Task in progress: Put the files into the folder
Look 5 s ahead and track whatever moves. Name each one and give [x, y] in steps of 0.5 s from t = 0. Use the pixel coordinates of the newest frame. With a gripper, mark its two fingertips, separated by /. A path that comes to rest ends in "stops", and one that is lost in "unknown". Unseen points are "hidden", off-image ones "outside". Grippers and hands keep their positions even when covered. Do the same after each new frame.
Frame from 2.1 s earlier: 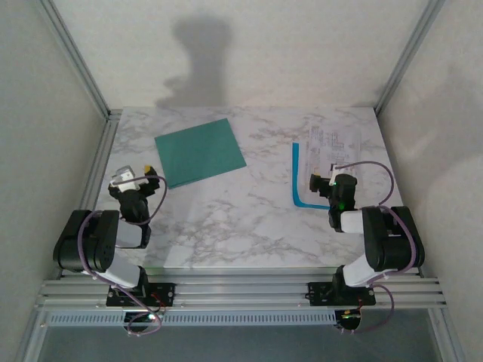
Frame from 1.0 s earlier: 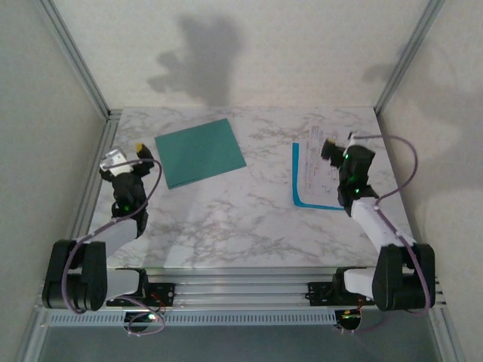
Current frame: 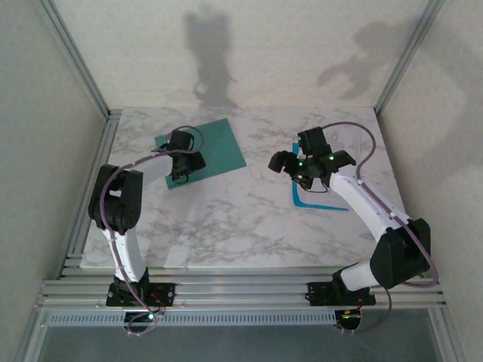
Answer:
green folder: [199, 152] [216, 161] [226, 167] [226, 168] [229, 171] [234, 176] stops
robot's left gripper: [183, 171]/[199, 164] [212, 180]/[227, 172] [251, 184]/[266, 175] [187, 157]/[203, 152] [190, 169]/[198, 168] [199, 189]/[205, 188] [197, 185]/[207, 181] [203, 183]/[213, 176] [209, 210]/[220, 197] [211, 215]/[216, 201] [219, 213]/[222, 202]
robot's right gripper: [273, 167]/[293, 178] [271, 171]/[290, 182] [269, 176]/[288, 186] [267, 180]/[285, 190] [267, 181]/[285, 191] [260, 182]/[277, 191] [249, 178]/[265, 186] [249, 181]/[265, 188] stops

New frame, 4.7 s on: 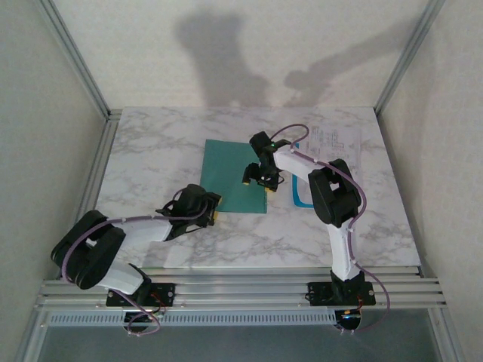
robot's left gripper: [216, 211]/[219, 200] [219, 212]/[222, 200] [222, 208]/[224, 200] [225, 199]/[225, 199] [224, 199]/[224, 199] [224, 200]/[224, 200] [216, 195]/[224, 179] [245, 178]/[265, 181] [245, 181]/[253, 185] [242, 184]/[242, 184] [230, 180]/[230, 180]
robot's right gripper: [249, 184]/[266, 189] [249, 184]/[266, 189] [249, 184]/[266, 190] [250, 183]/[266, 189] [255, 183]/[265, 190] [259, 180]/[261, 181] [259, 176]/[259, 176] [257, 170]/[257, 170] [257, 171]/[257, 171] [253, 158]/[267, 171] [268, 170]/[273, 177]

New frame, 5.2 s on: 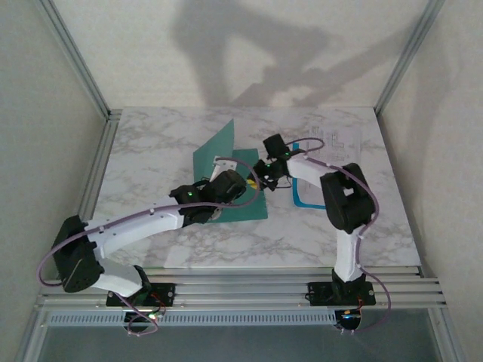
green folder: [227, 179] [224, 182] [216, 185] [211, 189] [211, 189] [215, 189] [228, 189] [232, 189] [232, 189] [230, 188] [226, 188]
white printed sheet: [334, 161] [334, 161] [334, 161] [334, 161] [334, 161] [332, 161] [323, 162] [316, 165] [314, 166] [305, 166] [289, 167]
white printed sheet: [327, 173] [327, 173] [327, 173] [327, 173] [327, 173] [325, 173] [318, 175] [312, 178] [310, 180] [301, 181] [285, 183]
blue sheet: [319, 176] [319, 176] [319, 176] [319, 176] [319, 176] [319, 177] [318, 178] [318, 178] [318, 179] [308, 180] [293, 181]
robot's left gripper: [222, 180]/[222, 180] [192, 178]/[192, 178] [131, 196]/[145, 184] [151, 163]/[161, 155] [231, 173]/[235, 172] [247, 191]/[252, 190] [265, 190]/[269, 190] [269, 189]/[273, 189] [268, 186]/[273, 186] [247, 189]/[252, 188] [233, 189]/[239, 188]
robot's right gripper: [250, 182]/[252, 184] [247, 186]/[248, 187] [255, 190]/[255, 190] [262, 185]/[267, 189] [323, 170]/[328, 177] [334, 183]/[340, 191] [327, 184]/[334, 192] [318, 188]/[326, 196] [336, 183]/[344, 192] [331, 188]/[340, 197] [306, 191]/[317, 199]

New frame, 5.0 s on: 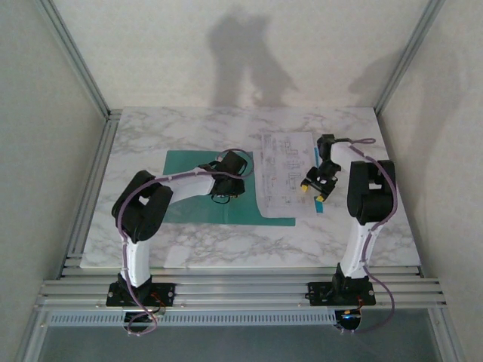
white printed sheet: [289, 167] [281, 169] [275, 170] [274, 172] [273, 173] [274, 173] [272, 173] [269, 173] [266, 173] [236, 168] [220, 179]
white printed sheet: [285, 183] [277, 185] [270, 186] [268, 189] stops
blue sheet: [293, 181] [285, 183] [279, 184] stops
robot's left gripper: [233, 189]/[239, 188] [235, 187]/[241, 186] [215, 177]/[221, 174] [224, 189]/[229, 186] [241, 170]/[249, 166] [246, 182]/[255, 178] [247, 186]/[255, 182] [254, 185]/[254, 185] [249, 177]/[249, 177] [212, 183]/[212, 183] [196, 193]/[196, 193]
robot's right gripper: [306, 191]/[317, 199] [293, 194]/[303, 202] [291, 195]/[302, 202] [289, 198]/[300, 206] [291, 180]/[300, 188] [290, 185]/[299, 192] [290, 186]/[299, 193] [290, 185]/[299, 192] [288, 172]/[301, 181] [265, 164]/[279, 172] [239, 176]/[252, 183]

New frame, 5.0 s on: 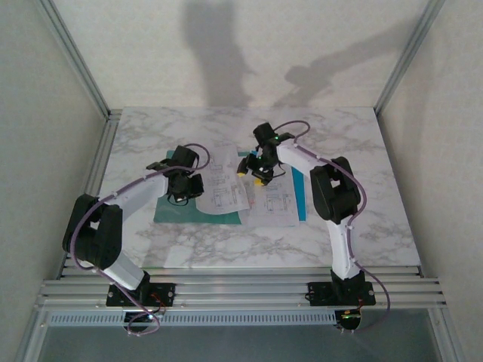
white printed sheet: [220, 179] [219, 181] [218, 182] [215, 183] [215, 183] [217, 182] [224, 169] [225, 155] [223, 150] [218, 158] [213, 166]
robot's left gripper: [197, 192]/[197, 192] [196, 194]/[196, 194] [196, 196]/[196, 196] [195, 197]/[195, 197] [195, 198]/[195, 198] [195, 198]/[195, 198] [171, 193]/[178, 188] [153, 213]/[153, 213] stops
robot's right gripper: [241, 175]/[254, 182] [233, 180]/[246, 187] [231, 182]/[243, 189] [228, 185]/[237, 191] [227, 189]/[234, 191] [236, 193]/[236, 193] [242, 176]/[242, 176] [240, 163]/[241, 163] [232, 165]/[232, 165] [226, 176]/[227, 176] [229, 178]/[229, 178]

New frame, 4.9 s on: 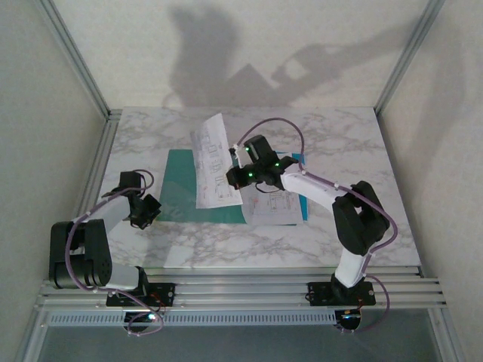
white printed sheet: [214, 164] [210, 174] [205, 180] [200, 181] [197, 182] [195, 183] [192, 185] stops
robot's right gripper: [228, 179]/[228, 179] [225, 187]/[225, 187] [220, 189]/[221, 189] [215, 191]/[215, 191] [212, 191]/[212, 191] [212, 195]/[212, 195] [210, 193]/[210, 193] [206, 199]/[206, 199] [210, 200]/[210, 200] [209, 199]/[209, 199] [207, 194]/[217, 196]

